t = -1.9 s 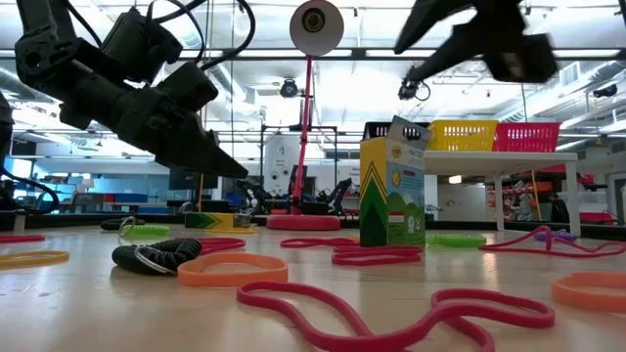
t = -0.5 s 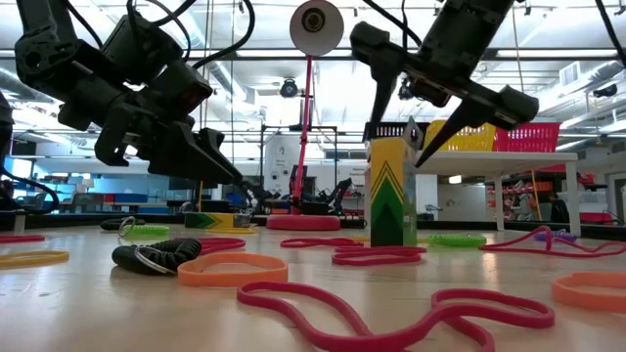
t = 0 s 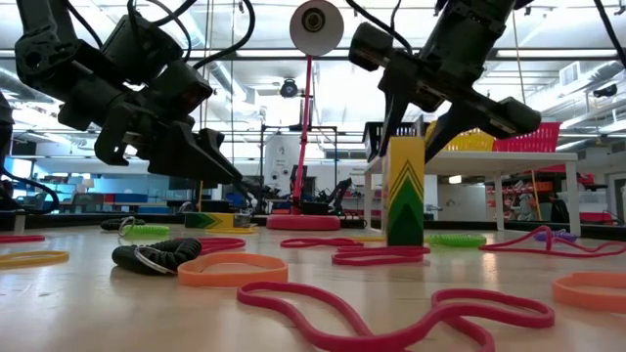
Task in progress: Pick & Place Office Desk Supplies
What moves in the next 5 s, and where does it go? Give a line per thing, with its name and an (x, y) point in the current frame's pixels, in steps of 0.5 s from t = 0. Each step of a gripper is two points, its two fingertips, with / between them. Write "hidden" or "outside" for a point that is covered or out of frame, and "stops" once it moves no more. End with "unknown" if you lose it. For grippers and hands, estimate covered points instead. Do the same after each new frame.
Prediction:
yellow and green crayon box: (403, 192) (419, 195) (411, 169) (404, 142) (400, 92) (394, 93) (394, 116) (393, 124) (391, 130) stops
robot's left gripper: (239, 180)/(229, 181) (239, 179)/(230, 179) (241, 176)/(234, 174) (241, 177)/(233, 175) (245, 170)/(237, 168) (251, 156)/(245, 153) stops
robot's right gripper: (384, 159)/(414, 174) (402, 163)/(420, 177) (429, 168)/(450, 186) (413, 158)/(420, 167) (400, 41)/(400, 46) (402, 89)/(401, 89) (392, 101)/(391, 102) (395, 118)/(393, 118) (392, 123)/(390, 124) (394, 130)/(392, 130) (393, 131)/(391, 129)

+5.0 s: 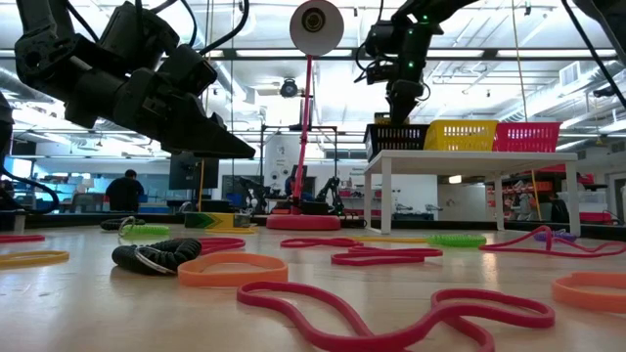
black coil keychain: (156, 256) (156, 256) (156, 256) (156, 256) (156, 256) (156, 256) (156, 256) (173, 256) (182, 254) (181, 253) (317, 157)
robot's left gripper: (252, 153)/(246, 149) (252, 154)/(246, 149) (251, 156)/(245, 151) (251, 157)/(245, 152) (263, 156)/(260, 152) (242, 163)/(241, 163) (192, 192)/(160, 191) (179, 233)/(135, 242) (211, 247)/(186, 250) (199, 254)/(193, 255) (317, 153)/(318, 154)
robot's right gripper: (393, 131)/(391, 129) (392, 131)/(391, 126) (387, 115)/(385, 105) (385, 78)/(387, 76) (397, 80)/(398, 80) (424, 77)/(424, 77) (438, 74)/(438, 75) (432, 89)/(431, 90) (431, 87)/(431, 88) (432, 87)/(431, 88) (426, 95)/(425, 97)

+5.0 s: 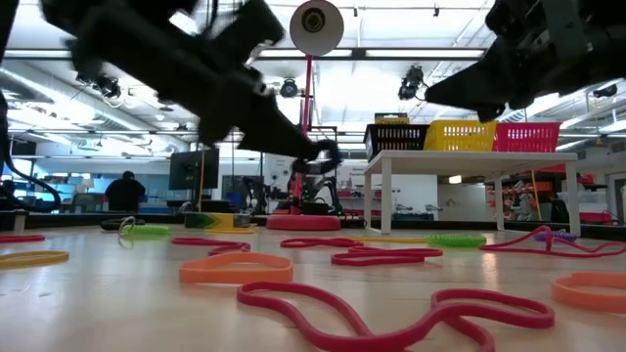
black coil keychain: (317, 157) (328, 150) (338, 143) (339, 143) (346, 136) (365, 128) (428, 123) (491, 118) (507, 129) (523, 140) hidden
robot's left gripper: (317, 153)/(318, 154) (334, 140)/(335, 140) (334, 139)/(335, 139) (335, 138)/(337, 138) (331, 125)/(341, 127) (313, 98)/(319, 103) (297, 102)/(295, 99) (283, 97)/(281, 93) (281, 97)/(278, 92) (281, 119)/(280, 115) (270, 113)/(270, 112)
robot's right gripper: (426, 95)/(425, 97) (386, 123)/(389, 135) (349, 135)/(356, 145) (353, 141)/(353, 141) (355, 145)/(356, 145) (378, 97)/(379, 98) (464, 45)/(464, 46) (493, 107)/(493, 107) (518, 126)/(521, 125) (521, 120)/(536, 116) (480, 80)/(481, 80)

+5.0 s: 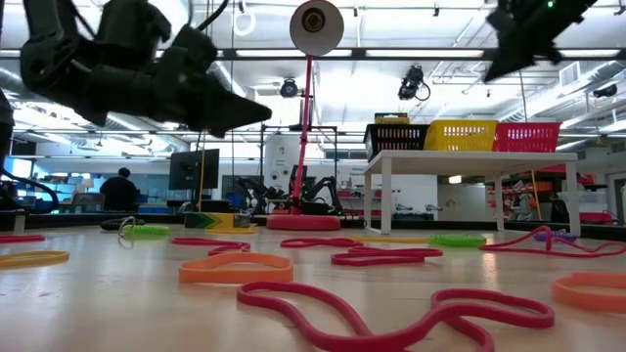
twisted red rubber band: (555, 244) (555, 244) (555, 244) (555, 244) (514, 188) (474, 132) (444, 91) (452, 111) (455, 123) hidden hidden
robot's left gripper: (270, 113)/(270, 112) (219, 113)/(219, 113) (215, 112)/(215, 111) (215, 114)/(215, 114) (215, 115)/(215, 114) (215, 115)/(215, 114) (215, 115)/(215, 114) (215, 115)/(215, 114) (221, 102)/(221, 101) (216, 139)/(216, 138) (246, 182)/(241, 181)
robot's right gripper: (480, 80)/(481, 80) (432, 65)/(432, 66) (443, 139)/(442, 140) (535, 221)/(523, 216) (543, 241)/(537, 240) (472, 104)/(472, 104) (448, 51)/(448, 51) (451, 84)/(451, 83) (449, 101)/(458, 96) (436, 77)/(436, 77) (424, 57)/(424, 58)

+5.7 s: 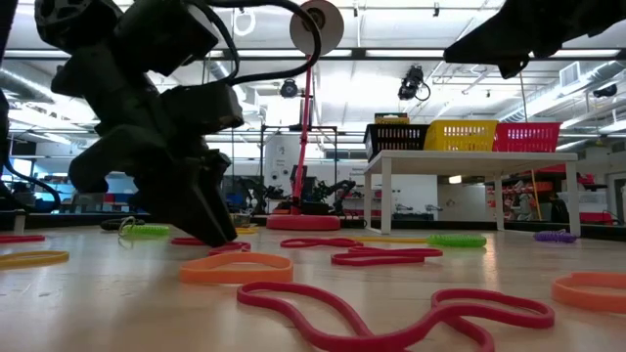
red rubber band: (213, 245) (213, 245) (212, 245) (212, 245) (212, 245) (212, 245) (215, 244) (269, 203) (309, 171) (327, 154) (346, 137)
robot's left gripper: (228, 247)/(218, 254) (245, 205)/(244, 205) (301, 127)/(301, 126) (292, 148)/(292, 148) (249, 206)/(239, 209) (238, 241)/(227, 245) (247, 235)/(246, 235) (309, 162)/(309, 162) (314, 152)/(314, 152) (314, 147)/(314, 148) (279, 131)/(276, 138)
robot's right gripper: (446, 55)/(446, 55) (445, 56)/(444, 56) (420, 84)/(420, 88) (376, 132)/(378, 138) (379, 135)/(378, 142) (378, 134)/(377, 141) (379, 135)/(378, 142) (361, 137)/(361, 148) (318, 165)/(325, 181) (305, 172)/(306, 173) (332, 146)/(332, 146)

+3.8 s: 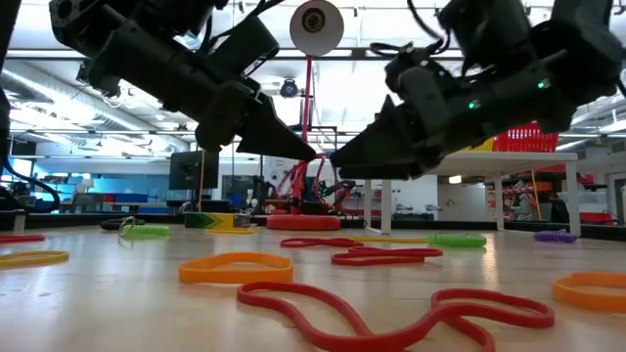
red rubber band: (301, 178) (320, 161) (338, 144) (379, 112) (436, 92) (449, 126) (451, 134) hidden hidden hidden hidden
robot's left gripper: (312, 155)/(312, 155) (316, 149)/(316, 149) (291, 125)/(294, 133) (264, 139)/(261, 138) (234, 99)/(233, 99) (213, 93)/(213, 93) (213, 95)/(213, 95) (213, 96)/(213, 96) (211, 98)/(210, 98) (248, 112)/(248, 112) (279, 161)/(278, 161)
robot's right gripper: (329, 162)/(338, 174) (301, 166)/(308, 176) (313, 177)/(314, 177) (374, 75)/(374, 75) (430, 71)/(430, 71) (443, 121)/(443, 121) (436, 127)/(445, 128) (439, 98)/(447, 98) (400, 70)/(400, 71) (420, 77)/(420, 78) (437, 75)/(436, 76)

